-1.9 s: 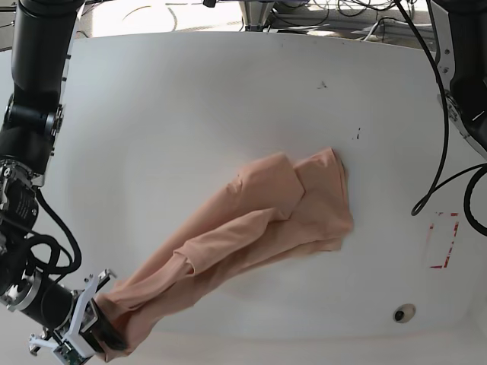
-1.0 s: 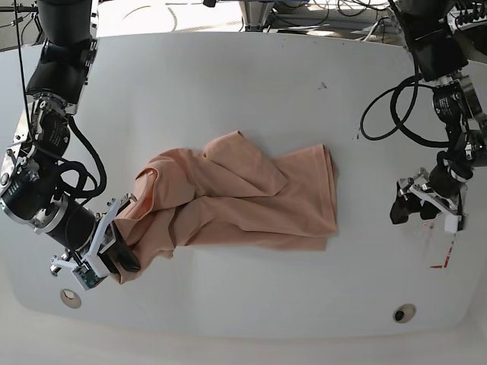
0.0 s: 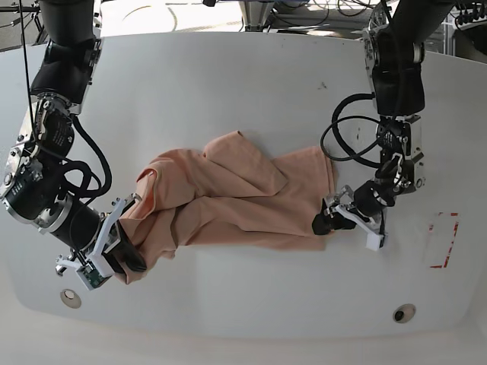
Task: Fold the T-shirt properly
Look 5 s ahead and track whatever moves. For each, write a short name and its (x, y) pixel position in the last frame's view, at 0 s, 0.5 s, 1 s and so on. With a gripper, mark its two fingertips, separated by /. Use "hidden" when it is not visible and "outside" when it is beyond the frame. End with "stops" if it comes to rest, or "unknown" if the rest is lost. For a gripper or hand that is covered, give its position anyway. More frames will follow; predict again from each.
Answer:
peach T-shirt with emoji print: (232, 205) (232, 205) (232, 205) (245, 207) (259, 210) (278, 232) (293, 295) (292, 346) (291, 321) (295, 257) (299, 193)
robot's left gripper: (342, 233)/(321, 237) (339, 229)/(318, 235) (335, 228)/(320, 233) (320, 233)/(318, 233) (354, 250)/(352, 251) (411, 264)/(409, 264) (480, 328)/(479, 329) outside outside (485, 317)/(484, 317) (447, 213)/(446, 213)
robot's right gripper: (141, 270)/(139, 271) (141, 267)/(139, 268) (144, 268)/(142, 270) (140, 269)/(139, 270) (131, 269)/(130, 270) (121, 271)/(119, 272) (114, 331)/(113, 331) outside outside (121, 319)/(120, 320) (146, 222)/(144, 223)

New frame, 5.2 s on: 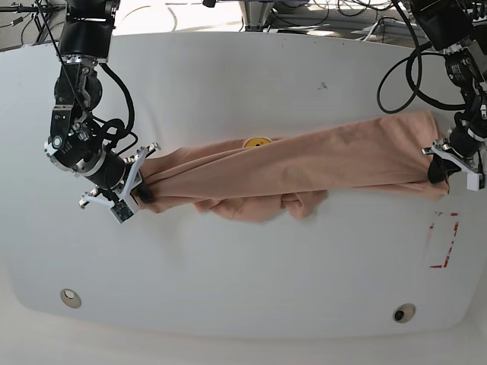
peach T-shirt with emoji print: (301, 167) (302, 163) (304, 159) (306, 156) (305, 156) (303, 157) (302, 157) (305, 196) (300, 258) (292, 326) (296, 352)
robot's left gripper: (437, 185)/(436, 186) (436, 145)/(424, 146) outside/(473, 162) (469, 162)/(452, 171) (452, 174)/(438, 185) (432, 181)/(426, 186) (432, 185)/(431, 185) (463, 242)/(462, 242) (485, 305)/(484, 305) outside outside
robot's right gripper: (149, 202)/(148, 203) (153, 191)/(151, 192) (157, 188)/(156, 189) (159, 190)/(157, 191) (157, 193)/(156, 194) (157, 197)/(155, 198) (155, 205)/(154, 206) (138, 240)/(136, 241) (111, 301)/(110, 302) outside outside

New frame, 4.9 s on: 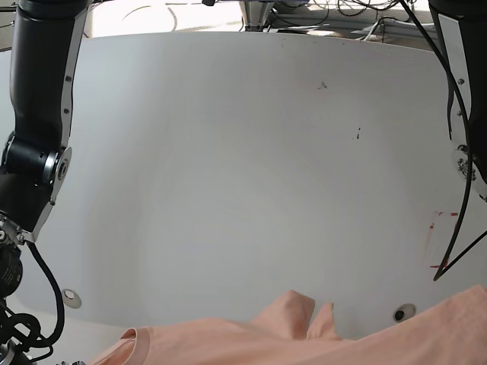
peach T-shirt with emoji print: (297, 353) (293, 349) (290, 345) (288, 294) (287, 231) (285, 169) (280, 156) (276, 150) stops
robot's left gripper: outside outside outside outside (470, 262)/(469, 262) (455, 192)/(454, 192) (446, 147)/(445, 148) (451, 128)/(433, 128) (478, 145)/(461, 148) (454, 131)/(440, 137) (437, 137)/(423, 142)
robot's right gripper: outside outside outside outside (114, 260)/(112, 261) (128, 198)/(127, 199) (131, 174)/(130, 175) (133, 171)/(131, 172) (137, 171)/(135, 172) (143, 172)/(141, 172) (141, 172)/(139, 172)

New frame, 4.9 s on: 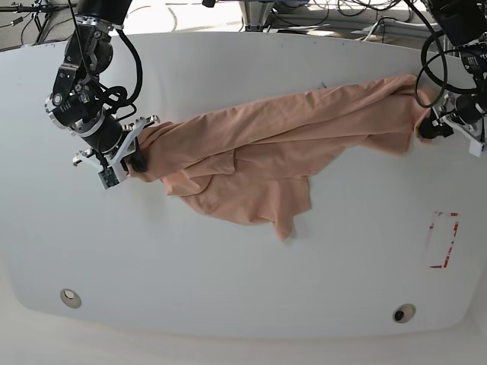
peach T-shirt with emoji print: (275, 149) (275, 151) (275, 153) (285, 168) (307, 205) (315, 263) (321, 318) (318, 336) (228, 305) (112, 275) (95, 296)
robot's left gripper: (439, 135)/(425, 141) (428, 138)/(421, 140) (421, 138)/(419, 138) (444, 171)/(442, 170) (479, 237)/(477, 237) outside outside outside outside outside outside
robot's right gripper: (142, 172)/(140, 172) (141, 172)/(140, 172) (141, 175)/(140, 176) (138, 188)/(136, 189) (123, 236)/(121, 236) (106, 317)/(104, 317) outside outside outside outside outside

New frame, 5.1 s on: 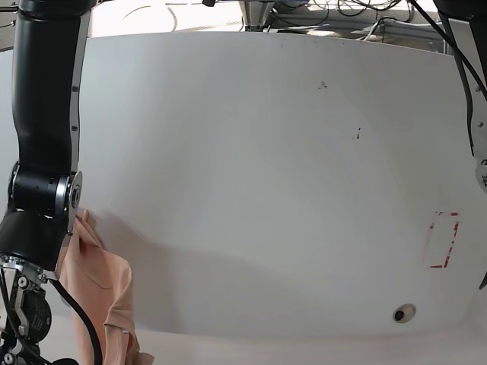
peach T-shirt with emoji print: (95, 303) (223, 306) (298, 293) (276, 206) (272, 199) (274, 198) (273, 197) (273, 197) (273, 197) (274, 196) (277, 198)
robot's left gripper: outside outside outside outside (474, 269)/(472, 270) (444, 218)/(431, 224) (414, 206)/(400, 211) (405, 210)/(390, 217) (383, 213)/(367, 219) (376, 210)/(375, 211) (382, 232)/(381, 232)
robot's right gripper: outside outside outside (182, 285)/(180, 286) (175, 250)/(173, 251) (174, 237)/(172, 239) (171, 234)/(170, 236) (172, 235)/(170, 236) (173, 236)/(172, 237) (175, 236)/(174, 238) (169, 238)/(168, 239)

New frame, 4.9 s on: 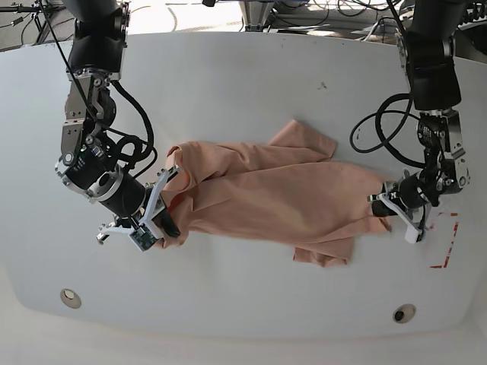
peach T-shirt with emoji print: (275, 194) (288, 214) (297, 242) (302, 291) (213, 301) (127, 287) (142, 284) (232, 287) (258, 260) (253, 227) (251, 217)
robot's left gripper: (378, 220)/(377, 220) (433, 264)/(432, 264) (478, 347)/(477, 347) outside outside outside outside outside outside (472, 292)/(459, 294) (419, 232)/(401, 239)
robot's right gripper: (174, 237)/(173, 238) (139, 243)/(138, 244) (112, 305)/(111, 305) outside outside outside outside outside outside (166, 278)/(165, 280) (165, 259)/(164, 260)

